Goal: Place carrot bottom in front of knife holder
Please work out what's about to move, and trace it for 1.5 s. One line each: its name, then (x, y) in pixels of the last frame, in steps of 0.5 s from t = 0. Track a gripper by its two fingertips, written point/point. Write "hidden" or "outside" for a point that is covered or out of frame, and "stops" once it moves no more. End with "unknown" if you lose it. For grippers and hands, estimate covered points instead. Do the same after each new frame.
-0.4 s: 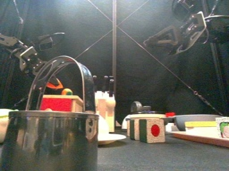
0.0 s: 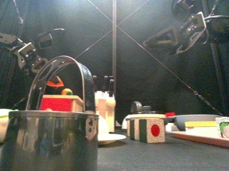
left gripper: (64, 85)/(62, 86) (83, 86)/(81, 87) (102, 105)/(89, 109) (112, 129)/(91, 130)
right gripper: (144, 43)/(146, 45) (143, 47)/(145, 49) stops

